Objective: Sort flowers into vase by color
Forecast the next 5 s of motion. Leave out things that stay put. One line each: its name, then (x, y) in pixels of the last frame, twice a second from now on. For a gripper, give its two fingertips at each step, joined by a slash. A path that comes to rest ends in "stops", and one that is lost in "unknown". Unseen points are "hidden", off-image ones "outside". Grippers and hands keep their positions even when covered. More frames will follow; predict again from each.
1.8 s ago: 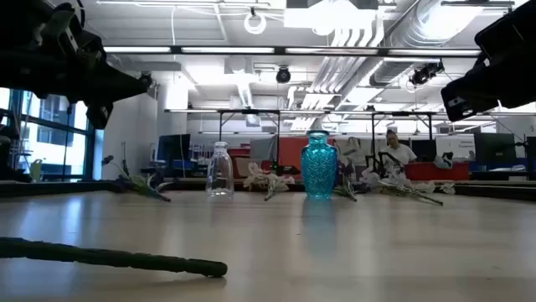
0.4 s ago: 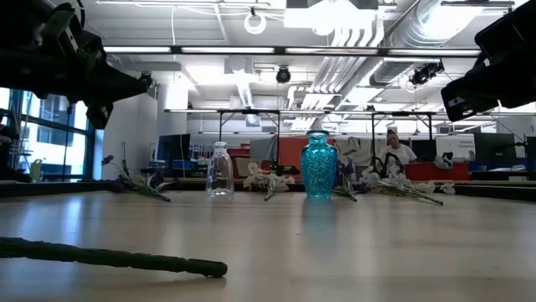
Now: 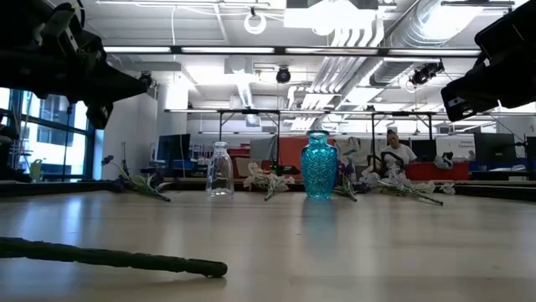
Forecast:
white flower bunch: (402, 186) (402, 186) (402, 186) (402, 186) (402, 186) (402, 186) (402, 186) (399, 186) (386, 144) (337, 40) (319, 24)
robot's right gripper: (451, 90)/(451, 90) (451, 90)/(451, 90) (451, 90)/(451, 90) (423, 15)/(423, 16) (376, 12)/(376, 13) (407, 143)/(429, 148) (398, 186)/(424, 186) (406, 203)/(425, 200) (408, 154)/(408, 154) (348, 42)/(348, 43) (297, 33)/(297, 33)

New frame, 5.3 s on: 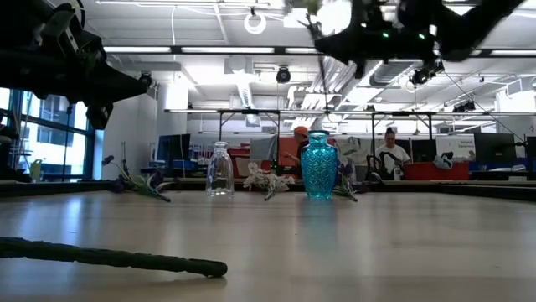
white flower bunch: (315, 29) (323, 29) (308, 48) (313, 55) (321, 69) (317, 74) (304, 77) (302, 77) stops
robot's left gripper: (147, 90)/(147, 90) (147, 90)/(147, 90) (147, 90)/(147, 90) (147, 90)/(147, 90) (147, 90)/(147, 90) (147, 90)/(147, 90) (150, 81)/(150, 81) (167, 32)/(167, 30) (215, 128)/(221, 120) (271, 179)/(285, 176) (266, 196)/(280, 193)
robot's right gripper: (315, 46)/(315, 46) (320, 45)/(320, 45) (306, 75)/(306, 75) (311, 74)/(313, 78) (336, 90)/(341, 99) (394, 102)/(400, 118) (410, 90)/(417, 121) (369, 50)/(374, 81) (365, 58)/(372, 84) (368, 71)/(372, 86) (370, 74)/(375, 90)

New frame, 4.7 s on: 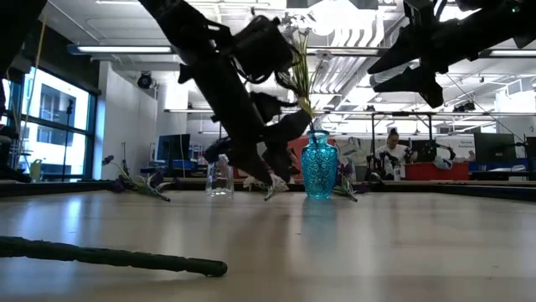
white flower bunch: (269, 181) (269, 181) (262, 179) (254, 177) (247, 174) (226, 184) (209, 191) (212, 189) (227, 178) (183, 59) (227, 19)
purple flower bunch: (345, 182) (345, 182) (350, 183) (355, 183) (360, 184) stops
robot's left gripper: (270, 182)/(285, 179) (271, 204)/(282, 201) (227, 191)/(228, 191) (160, 138)/(160, 138) (110, 17)/(110, 17) (70, 46)/(69, 45) (88, 130)/(66, 121) (109, 213)/(82, 218) (130, 209)/(129, 209) (191, 31)/(191, 31) outside
robot's right gripper: (369, 74)/(374, 90) (370, 74)/(375, 90) (371, 75)/(376, 91) (372, 74)/(376, 90) (394, 5)/(389, 35) outside/(338, 9) outside (387, 16)/(390, 43) (410, 41)/(411, 62) (426, 34)/(426, 52) (412, 46)/(420, 59)

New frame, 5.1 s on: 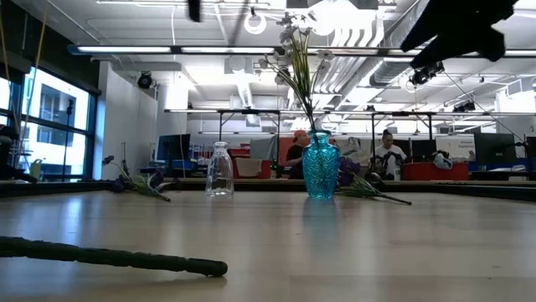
white flower bunch: (240, 17) (285, 14) (308, 14) (308, 17) (308, 19) (326, 22) (370, 28) (415, 34) (377, 40) (340, 46) (337, 58)
robot's left gripper: outside outside outside outside outside outside (283, 24)/(287, 10) (205, 52)/(207, 35) (204, 37)/(206, 21) (205, 39)/(207, 24) (201, 23)/(202, 6)
robot's right gripper: (404, 50)/(412, 64) outside outside outside outside outside outside (394, 9)/(394, 9) (368, 36)/(368, 36) (329, 49)/(329, 49) (322, 64)/(324, 67)

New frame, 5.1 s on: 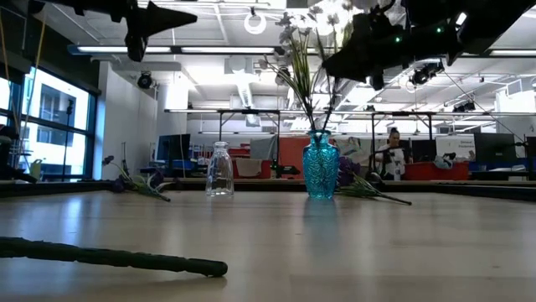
white flower bunch: (336, 60) (323, 74) (334, 74) stops
white flower bunch with thick green stem: (109, 257) (109, 257) (109, 257) (109, 257) (109, 257) (109, 257) (109, 257) (109, 257) (109, 257) (171, 189) (248, 103)
robot's left gripper: (198, 17)/outside (184, 3)/outside (180, 18)/(183, 6) (75, 60)/(53, 32) (10, 39)/outside (65, 92)/(39, 80) (80, 94)/(59, 84) (91, 92)/(76, 81) (112, 76)/(102, 61) outside outside
robot's right gripper: (322, 67)/(326, 73) (327, 71)/(338, 87) (362, 33)/(368, 60) outside/(361, 18) outside outside/(185, 22) outside/(31, 110) outside/(43, 179) outside (74, 215)/(78, 213) (375, 131)/(374, 131)

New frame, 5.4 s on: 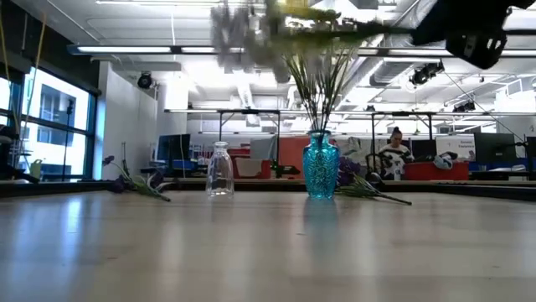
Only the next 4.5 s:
white flower bunch with thick green stem: (310, 35) hidden hidden hidden hidden hidden hidden (214, 32) (254, 38) (266, 44)
robot's left gripper: outside outside outside outside outside outside outside outside (264, 49)/(264, 49) (284, 65)/(284, 65)
robot's right gripper: (414, 45)/(414, 45) outside outside outside outside outside outside outside outside outside

